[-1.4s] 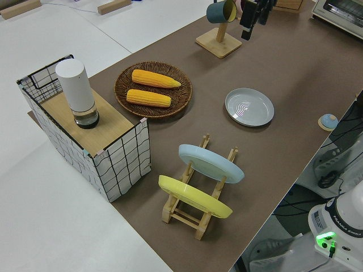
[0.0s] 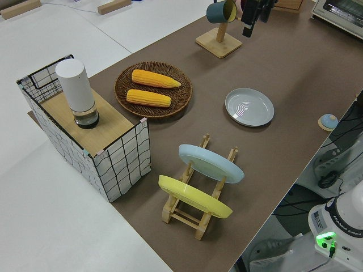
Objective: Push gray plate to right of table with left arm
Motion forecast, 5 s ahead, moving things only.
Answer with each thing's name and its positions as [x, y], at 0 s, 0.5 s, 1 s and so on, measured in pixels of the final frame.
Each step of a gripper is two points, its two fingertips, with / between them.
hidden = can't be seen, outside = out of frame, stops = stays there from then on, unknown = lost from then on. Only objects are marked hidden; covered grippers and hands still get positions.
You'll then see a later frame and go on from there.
gray plate: [250, 107] [250, 107] [250, 107] [250, 107] [250, 107] [250, 107] [250, 106] [250, 106] [252, 102] [253, 96] [255, 91]
black robot gripper: [247, 36]/[263, 22] [241, 55]/[256, 40] [235, 74]/[249, 59] [234, 92]/[246, 78] [236, 109]/[246, 99] [238, 120]/[245, 112] [238, 122]/[243, 116] [238, 124]/[240, 121] [241, 120]/[243, 117] [245, 114]/[247, 112] [250, 109]/[251, 107]

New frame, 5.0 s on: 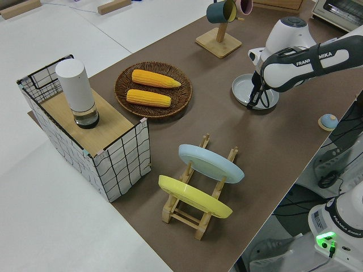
gray plate: [255, 91] [265, 76] [275, 66] [282, 60] [286, 58] [290, 57] stops
black robot gripper: [250, 109]/[251, 107] [264, 92]/[265, 90] [275, 80]/[276, 78] [284, 73]/[284, 71] [289, 71]/[290, 69] [294, 70]/[294, 68] [294, 67]/[295, 64] [292, 62]/[295, 57] [291, 58]/[294, 50] [281, 55]/[287, 44] [272, 52]/[281, 39]

